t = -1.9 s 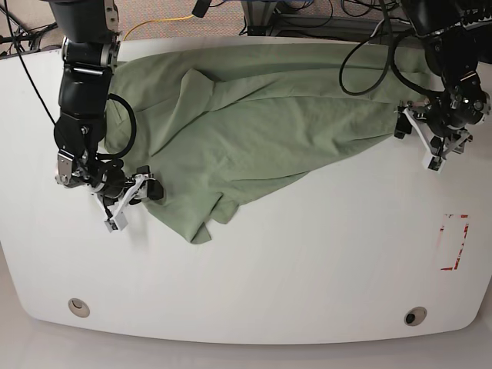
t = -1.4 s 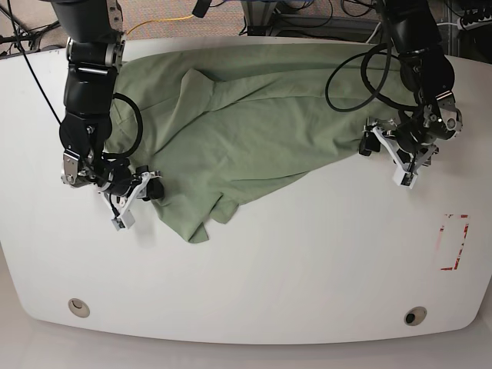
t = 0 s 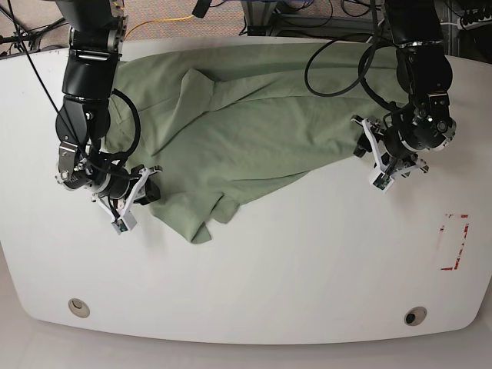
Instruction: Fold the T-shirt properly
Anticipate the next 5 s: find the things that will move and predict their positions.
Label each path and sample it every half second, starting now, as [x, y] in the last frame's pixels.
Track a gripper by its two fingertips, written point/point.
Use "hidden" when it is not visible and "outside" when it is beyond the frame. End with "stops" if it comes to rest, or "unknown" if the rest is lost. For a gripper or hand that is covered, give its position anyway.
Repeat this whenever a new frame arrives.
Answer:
green T-shirt: [246, 123] [245, 124] [244, 125] [243, 126] [242, 127] [244, 125] [247, 118] [247, 111] [249, 106] [251, 102] [253, 101]
robot's left gripper: [372, 172]/[359, 162] [369, 160]/[348, 146] [344, 156]/[341, 154] [345, 161]/[343, 160] [346, 167]/[344, 165] [349, 171]/[347, 169] [352, 168]/[350, 166] [351, 165]/[349, 163] [359, 155]/[346, 141] [371, 166]/[351, 145] [424, 162]/[400, 154]
robot's right gripper: [157, 201]/[151, 203] [158, 192]/[152, 194] [154, 198]/[139, 201] [148, 203]/[126, 205] [163, 200]/[158, 200] [147, 205]/[146, 205] [135, 179]/[134, 180] [125, 140]/[124, 140] [132, 112]/[124, 114] [136, 101]/[125, 103] [136, 101]/[125, 104]

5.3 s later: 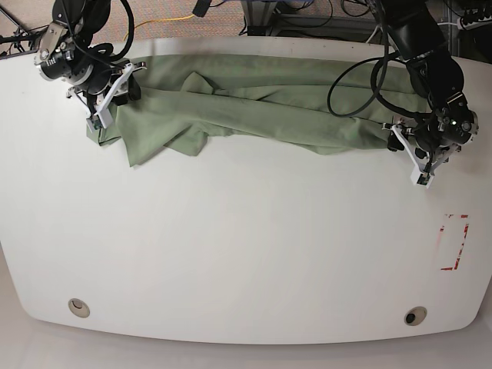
robot's left gripper: [414, 160]/[391, 153] [396, 152]/[393, 152] [404, 167]/[401, 166] [427, 161]/[405, 152] [415, 159]/[394, 152] [419, 146]/[397, 138] [428, 142]/[406, 134] [430, 160]/[408, 155] [424, 150]/[403, 146] [421, 145]/[413, 144] [422, 170]/[419, 169]

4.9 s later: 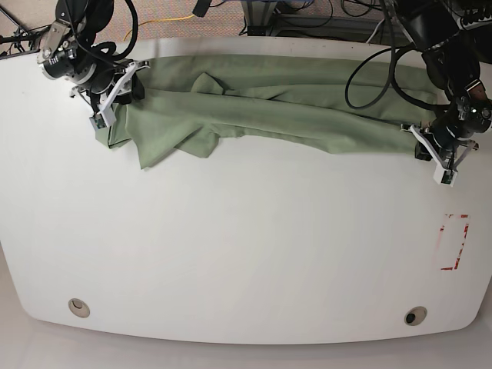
green T-shirt: [262, 102] [263, 107] [264, 107] [264, 108] [264, 108] [264, 108] [266, 110] stops
robot's left gripper: [422, 162]/[419, 161] [416, 170]/[412, 169] [424, 151]/[415, 147] [434, 170]/[411, 161] [429, 189]/[407, 185] [429, 170]/[409, 167] [417, 172]/[411, 171] [422, 170]/[419, 169] [418, 169]/[415, 168] [422, 174]/[419, 174] [423, 189]/[421, 189]
robot's right gripper: [140, 100]/[130, 103] [140, 100]/[130, 103] [141, 100]/[130, 103] [140, 104]/[130, 107] [141, 104]/[130, 107] [140, 105]/[130, 109] [137, 132]/[126, 135] [143, 143]/[133, 145] [147, 166]/[130, 167] [165, 163]/[151, 163] [164, 167]/[163, 167]

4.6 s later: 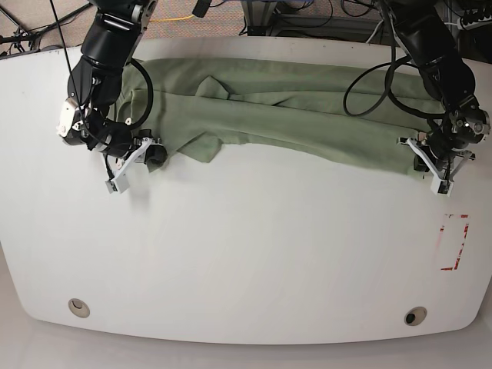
green T-shirt: [269, 111] [270, 108] [270, 105] [270, 101] [267, 97] [264, 93] [256, 93] stops
robot's left gripper: [421, 175]/[419, 174] [425, 191]/[423, 191] [429, 178]/[428, 178] [436, 152]/[434, 152] [445, 133]/[443, 133] [458, 126]/[435, 120] [454, 138]/[431, 131] [437, 125]/[415, 119] [435, 114]/[415, 110] [425, 107]/[406, 104] [416, 112]/[413, 112]
robot's right gripper: [163, 163]/[156, 163] [163, 171]/[162, 171] [156, 146]/[154, 147] [152, 120]/[151, 121] [148, 117]/[147, 117] [144, 113]/[142, 113] [134, 116]/[118, 119] [128, 120]/[101, 124] [151, 111]/[124, 117] [148, 109]/[126, 113] [150, 109]/[128, 112]

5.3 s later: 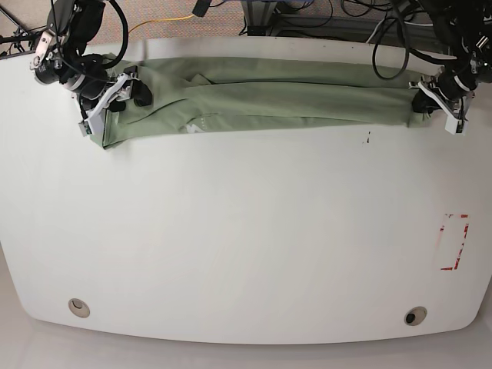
green T-shirt: [258, 95] [268, 97] [254, 99] [232, 98] [226, 98] stops
robot's left gripper: [422, 111]/[419, 111] [438, 123]/[435, 122] [393, 138]/[389, 136] [313, 123]/[309, 120] [292, 136]/[289, 133] [268, 129]/[263, 123] [255, 136]/[240, 114] [278, 157]/[261, 137] [315, 157]/[309, 152] [308, 149]/[302, 144] [248, 116]/[245, 109]
robot's right gripper: [147, 106]/[124, 110] [149, 107]/[128, 110] [159, 107]/[139, 109] stops

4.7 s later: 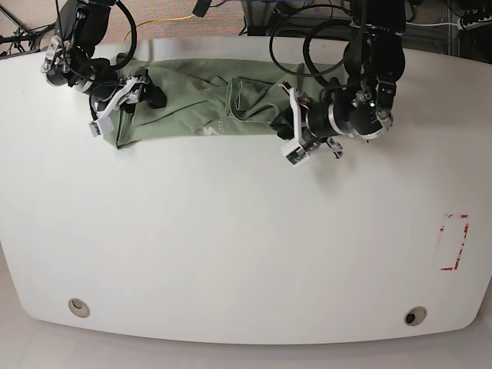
robot's left gripper: [278, 139]/[273, 133] [245, 119]/[242, 112] [283, 155]/[278, 148] [298, 123]/[295, 116] [265, 98]/[264, 90] [242, 98]/[242, 90] [234, 138]/[226, 107] [238, 126]/[232, 99] [233, 115]/[232, 110] [233, 133]/[232, 129] [229, 141]/[222, 115]

